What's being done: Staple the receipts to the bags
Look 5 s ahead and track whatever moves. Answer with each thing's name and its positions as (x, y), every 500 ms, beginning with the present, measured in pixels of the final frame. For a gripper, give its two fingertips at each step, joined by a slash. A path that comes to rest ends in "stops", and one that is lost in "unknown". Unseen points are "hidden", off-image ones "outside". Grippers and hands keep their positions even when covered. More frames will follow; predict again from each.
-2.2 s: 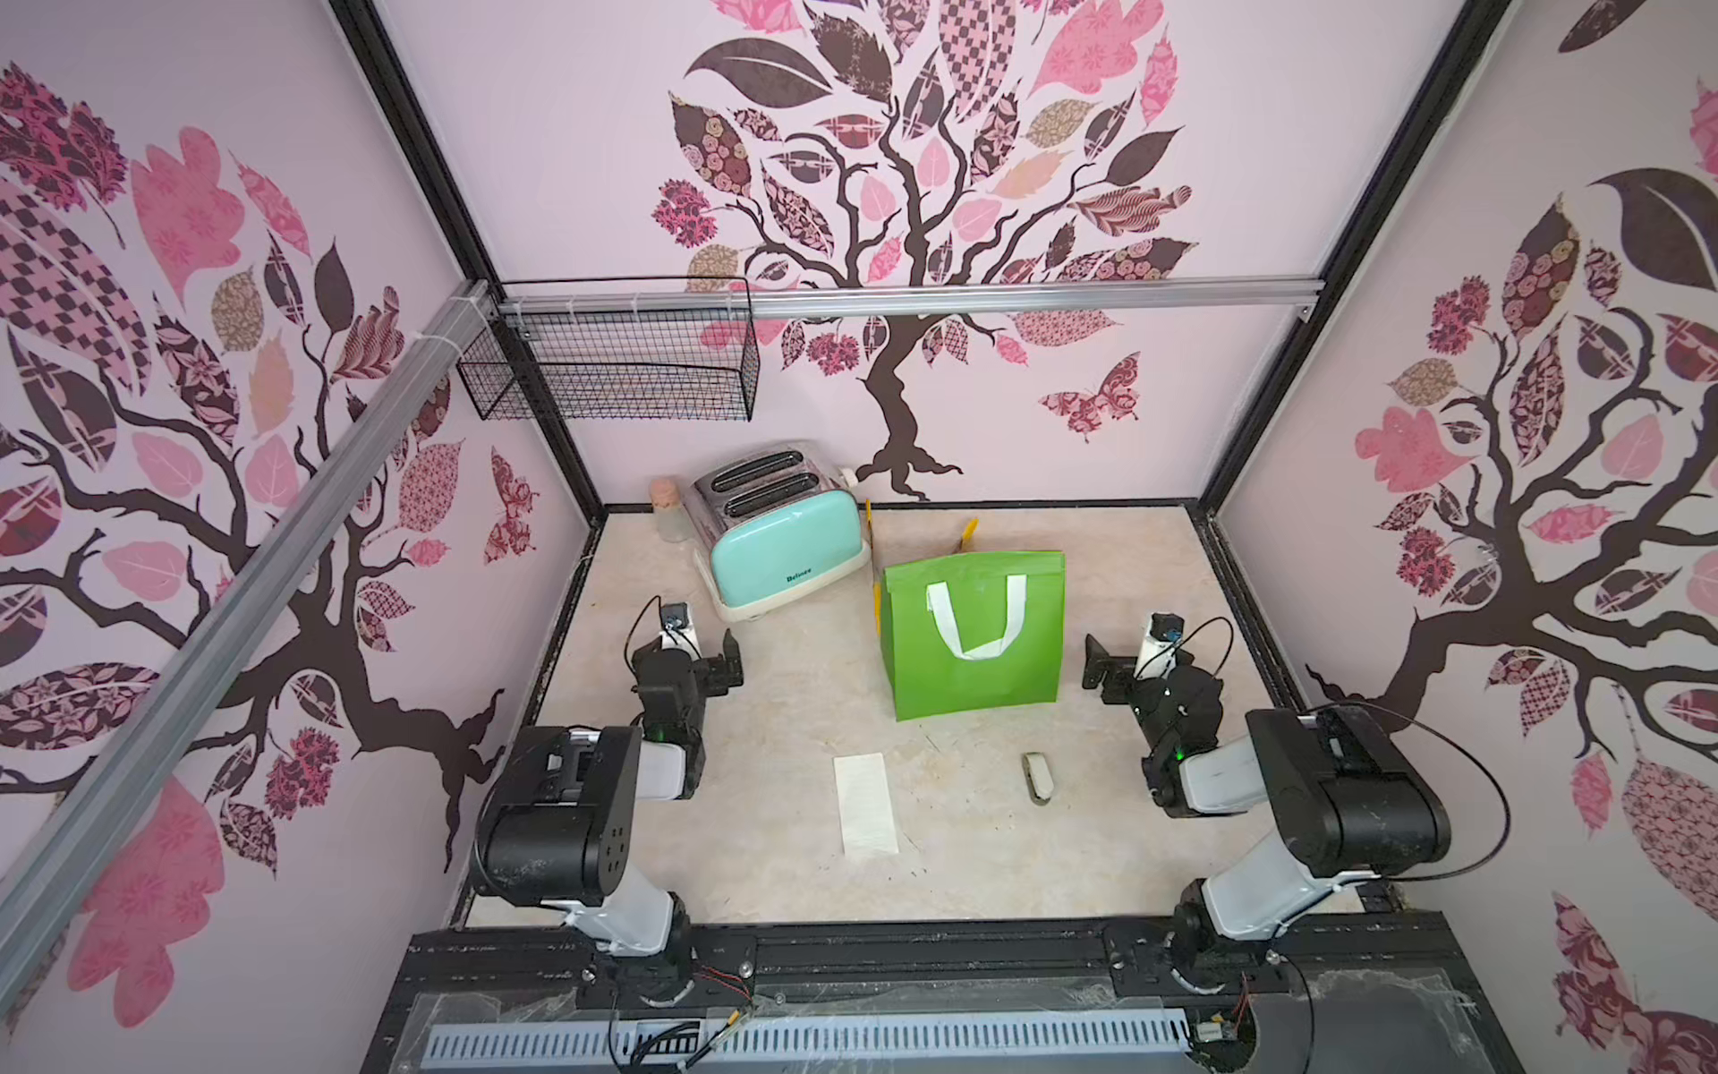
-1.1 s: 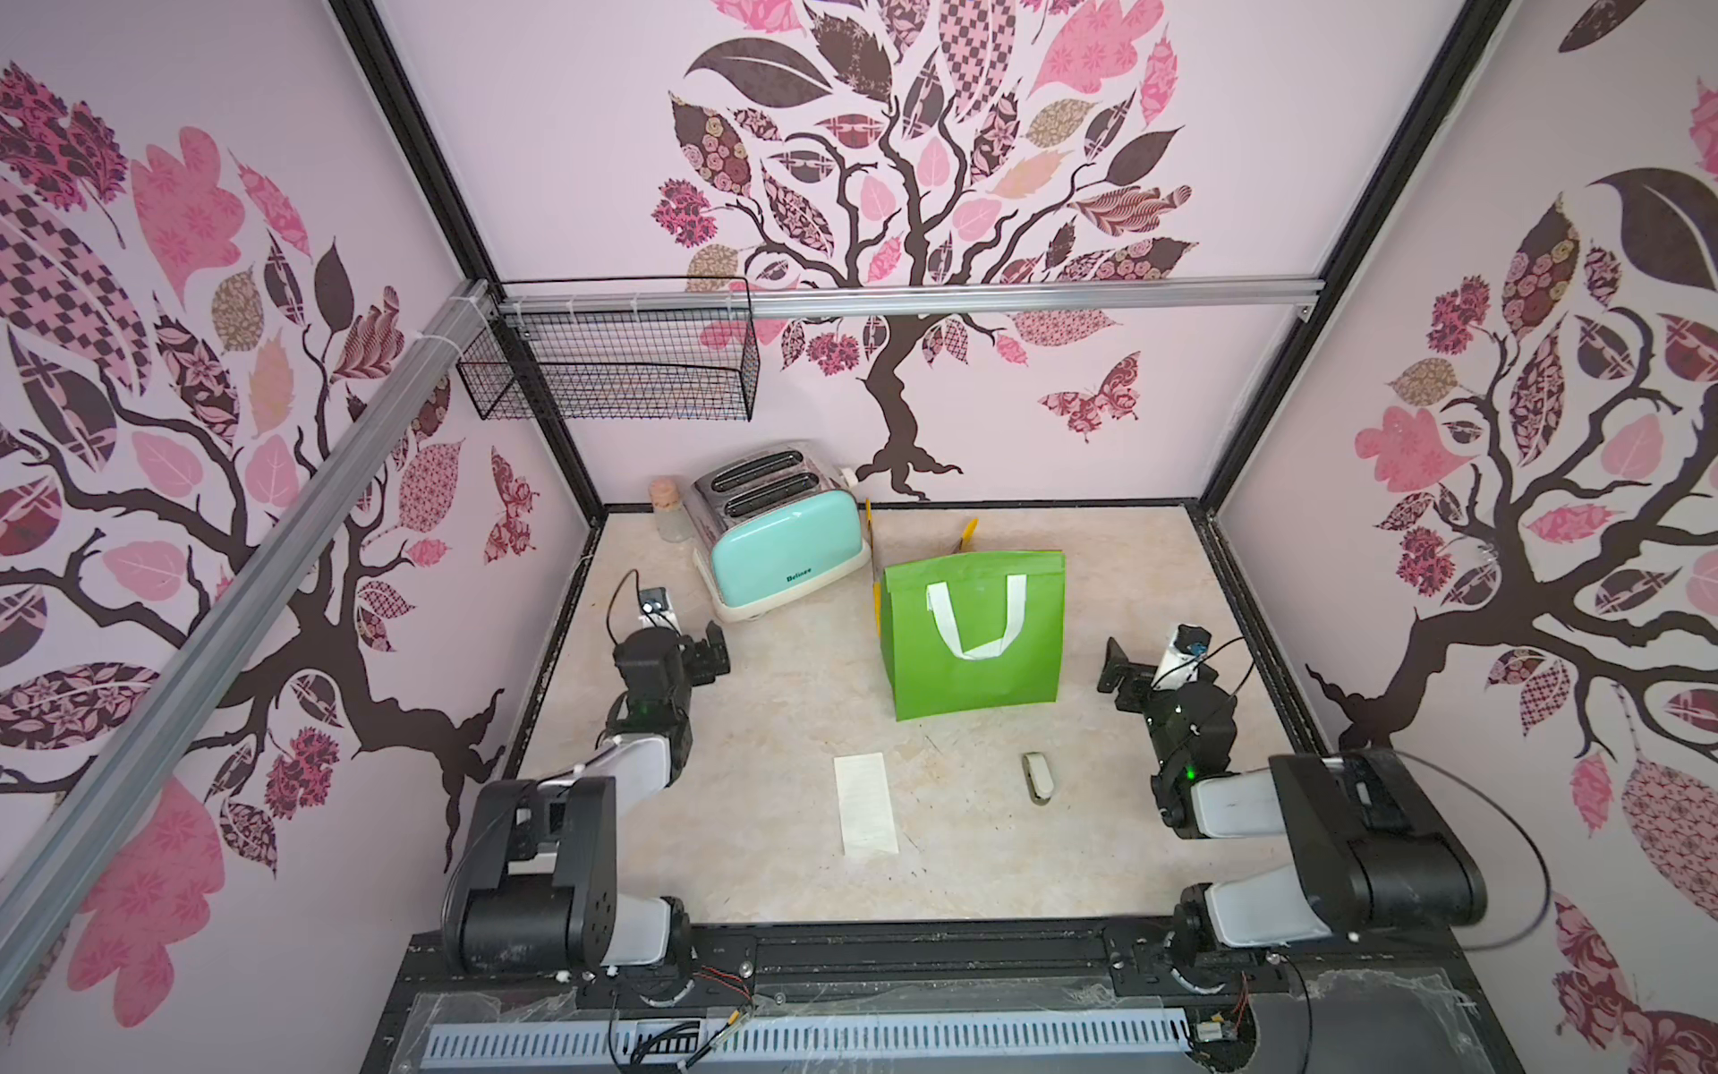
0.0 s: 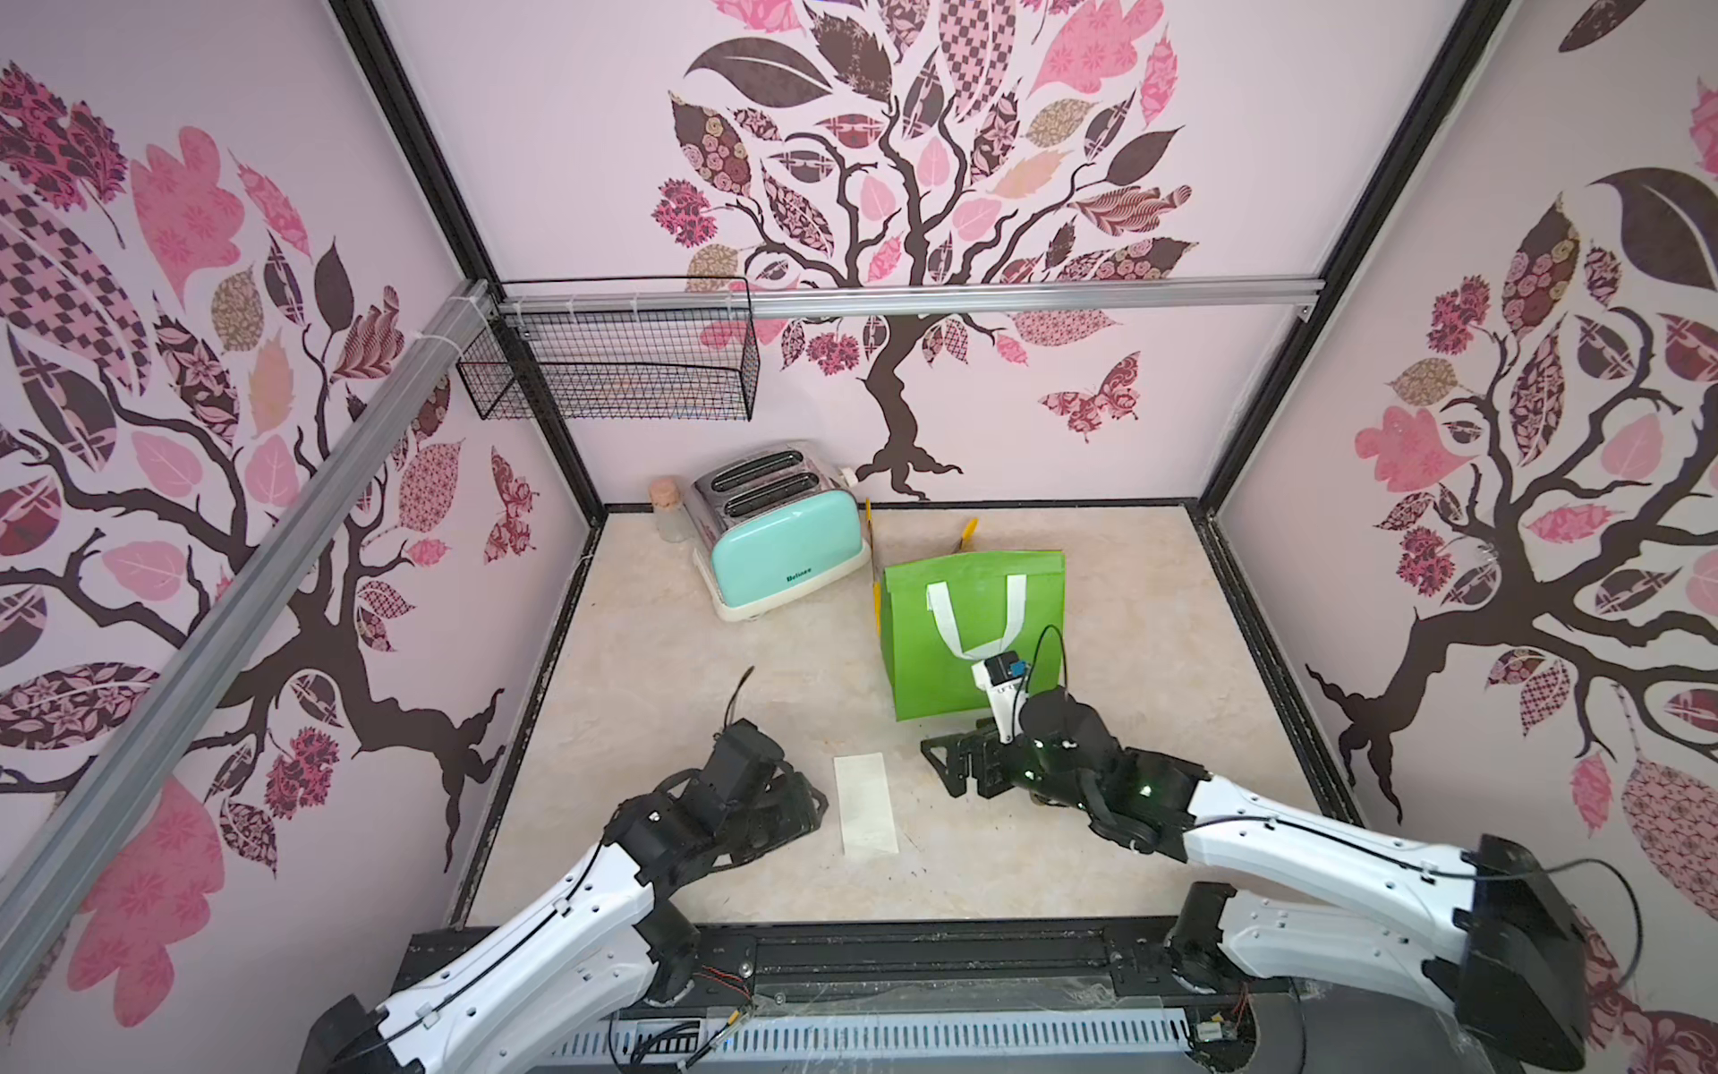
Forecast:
white paper receipt: (864, 803) (864, 803) (869, 799) (869, 797) (868, 797) (869, 794) (869, 781) (863, 753) (873, 719) (904, 696) (937, 668)
robot's left gripper: (790, 820)/(825, 803) (827, 850)/(850, 835) (861, 836)/(863, 834) (844, 826)/(850, 822) (825, 812)/(840, 803) (851, 839)/(866, 828) (862, 828)/(869, 823) (859, 780)/(860, 779) (871, 760)/(872, 760) (882, 756)/(883, 755) (840, 691)/(868, 677)
robot's right gripper: (923, 745)/(977, 725) (889, 788)/(941, 763) (890, 790)/(943, 766) (893, 802)/(939, 779) (904, 827)/(917, 821) (894, 826)/(904, 821) (890, 829)/(901, 823) (903, 774)/(937, 765) (889, 728)/(909, 728) (888, 712)/(889, 713) (938, 668)/(939, 668)

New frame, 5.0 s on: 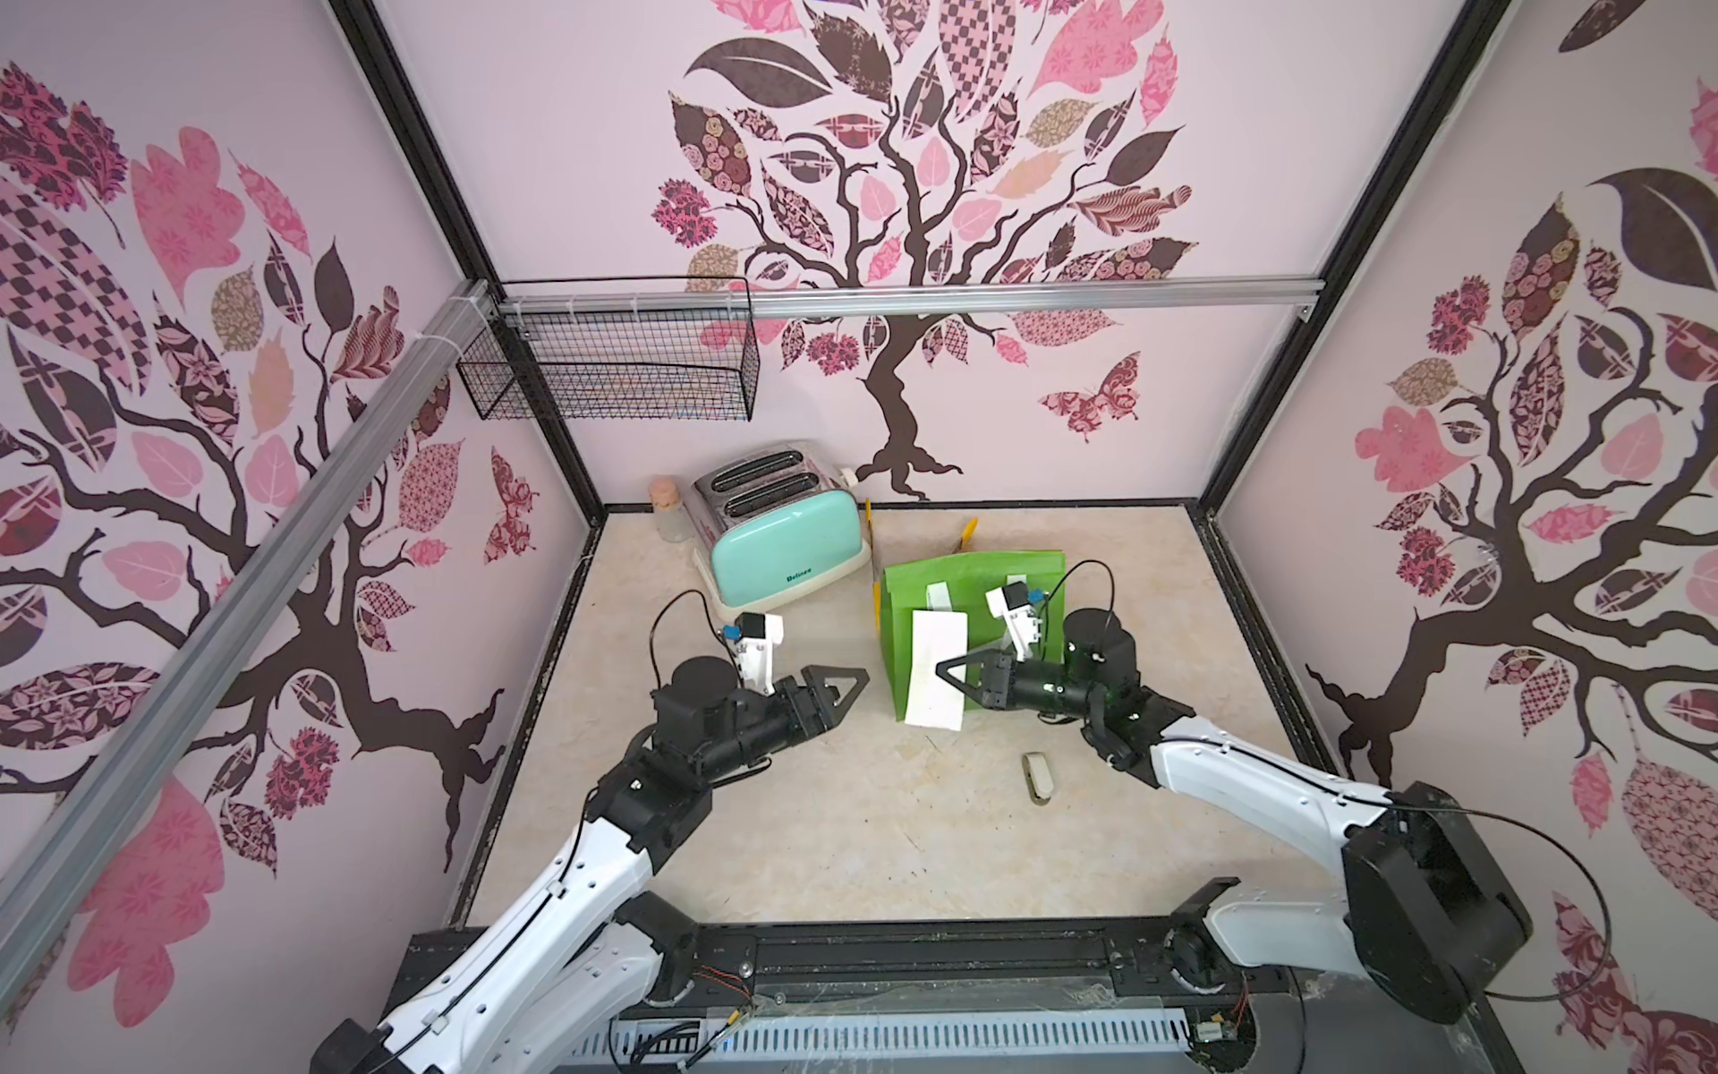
white paper receipt: (937, 669) (955, 634) (952, 624) (960, 612) (961, 612) (961, 615) (961, 615) (958, 613) (946, 623) (928, 650) (921, 663)
green bag with white handles: (972, 634) (972, 634) (972, 634) (972, 635) (972, 636) (972, 636) (974, 636) (970, 633) (958, 641) (938, 663) (929, 674)
robot's left gripper: (840, 691)/(868, 677) (831, 581)/(866, 575) (872, 559)/(897, 559) (908, 559)/(929, 563) (921, 556)/(938, 561) (930, 572)/(945, 577) (939, 572)/(942, 573) (938, 571)/(939, 572) (927, 574)/(928, 574) (905, 616)/(906, 616) (900, 621)/(901, 622)
robot's right gripper: (938, 668)/(939, 668) (953, 626)/(954, 626) (952, 620)/(952, 620) (961, 613)/(962, 613) (961, 609)/(961, 609) (962, 612)/(962, 612) (962, 612)/(962, 612) (965, 612)/(975, 613) (1008, 651)/(1039, 651) (1025, 762)/(1058, 762) (1022, 763)/(1048, 762)

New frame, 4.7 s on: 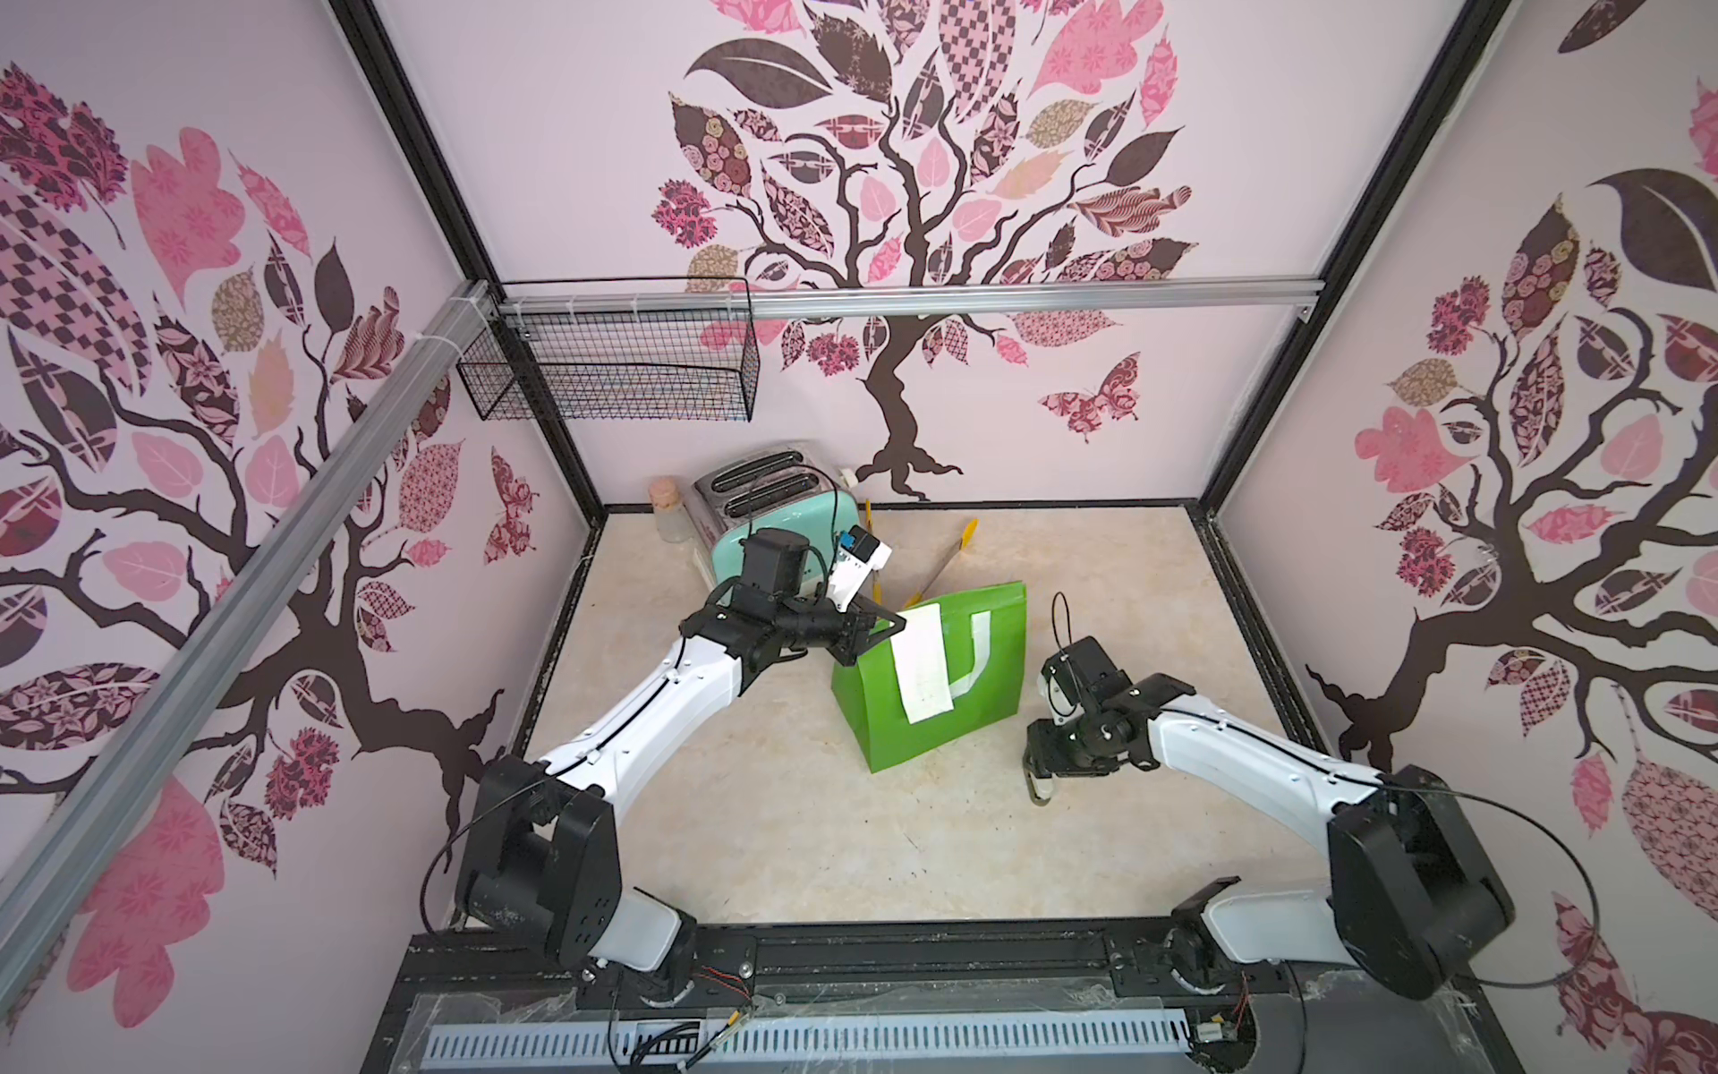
small beige stapler: (1036, 776) (1036, 776) (1036, 728) (998, 608) (962, 578) (951, 570) (948, 568) (943, 582) (944, 600) (949, 606) (955, 613)
robot's right gripper: (1025, 763)/(1057, 763) (1025, 770)/(1045, 769) (1033, 736)/(1048, 735) (1003, 584)/(1017, 584) (945, 572)/(960, 570) (940, 563)/(955, 561) (939, 559)/(954, 556) (932, 577)/(947, 574) (931, 592)/(947, 588) (938, 598)/(954, 595) (932, 621)/(967, 611)

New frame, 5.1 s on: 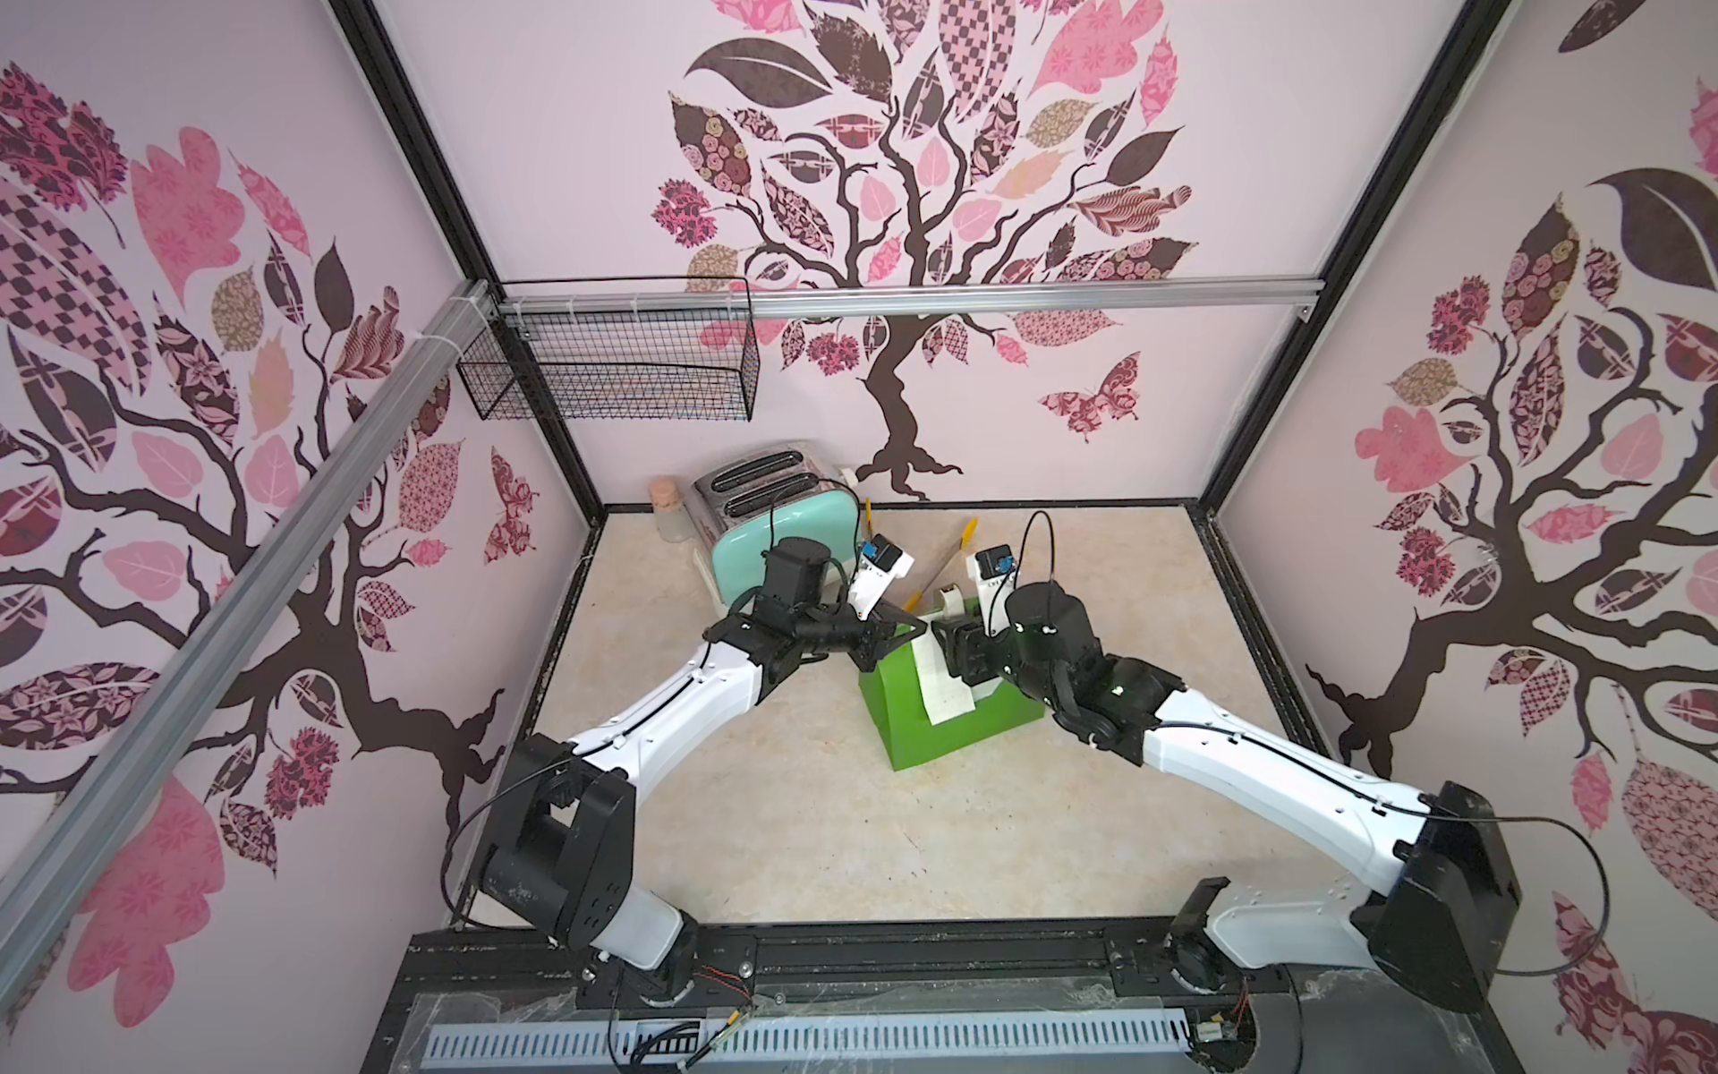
white paper receipt: (942, 671) (931, 682) (927, 694) (923, 704) (921, 709) (920, 709) (918, 709) (918, 709) (918, 708) (918, 704) (921, 690)
small beige stapler: (956, 615) (950, 631) (949, 644) (947, 656) (945, 661) (945, 661) (945, 664) (945, 668) (945, 667) (947, 654) (945, 647)
robot's left gripper: (923, 625)/(923, 626) (919, 639)/(920, 640) (917, 652)/(917, 654) (913, 661)/(913, 662) (912, 668)/(912, 670) (912, 670)/(913, 672) (912, 674)/(913, 676) (912, 677)/(913, 679) (911, 677)/(912, 678) (911, 664)/(912, 665) (914, 656)/(914, 658)
robot's right gripper: (932, 625)/(972, 612) (963, 620)/(1010, 576) (939, 664)/(954, 602) (943, 683)/(953, 629) (933, 697)/(939, 646) (930, 700)/(933, 651) (928, 703)/(929, 657) (928, 692)/(929, 671) (926, 699)/(927, 664) (929, 652)/(952, 616) (925, 630)/(962, 616)

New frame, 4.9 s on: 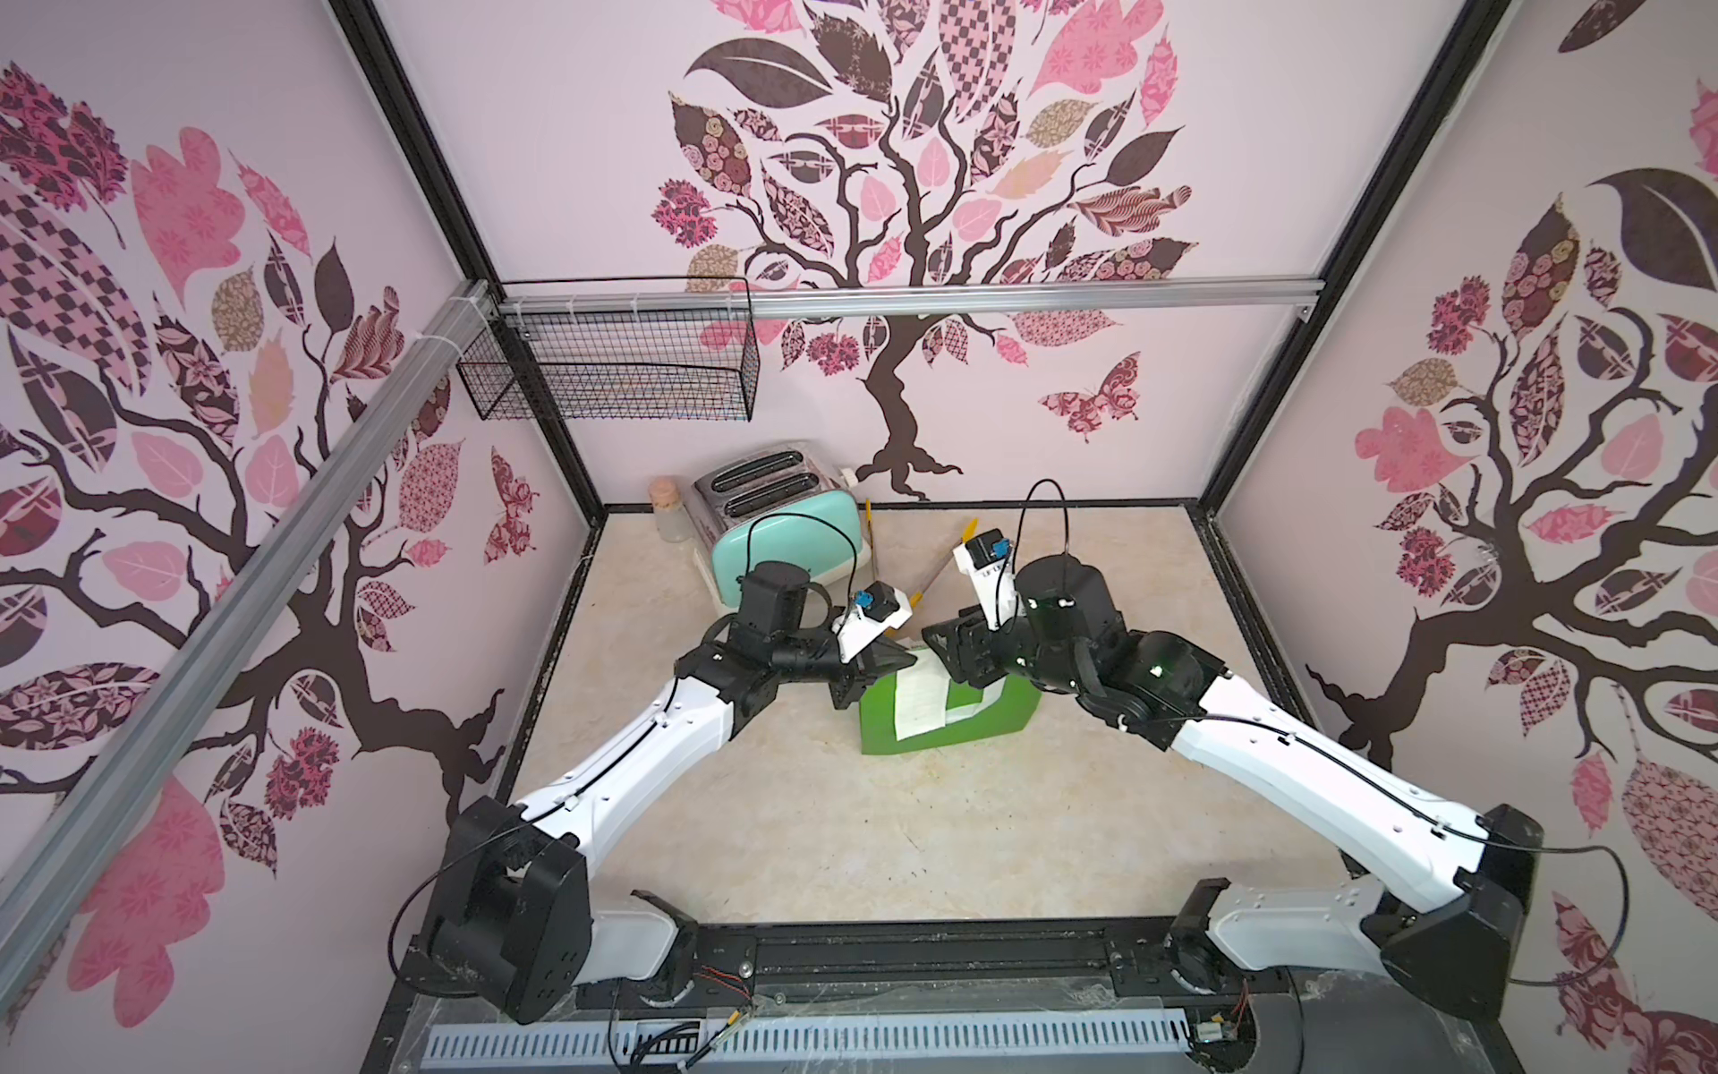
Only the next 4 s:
small beige stapler: (945, 647) (945, 650) (985, 615) (1040, 652) (1074, 728) (1060, 744) stops
robot's left gripper: (914, 656)/(914, 658) (913, 657)/(914, 659) (914, 656)/(914, 658) (895, 638)/(896, 640) (870, 605)/(892, 637) (826, 575)/(861, 609) (742, 593)/(792, 602) (628, 672)/(689, 654) (648, 659)/(711, 647)
robot's right gripper: (922, 634)/(958, 617) (921, 642)/(951, 632) (936, 609)/(956, 603) (1074, 597)/(1094, 599) (1063, 740)/(1081, 740) (1040, 747)/(1080, 744) (1066, 651)/(1137, 654) (1108, 656)/(1177, 666) (1110, 636)/(1175, 647)

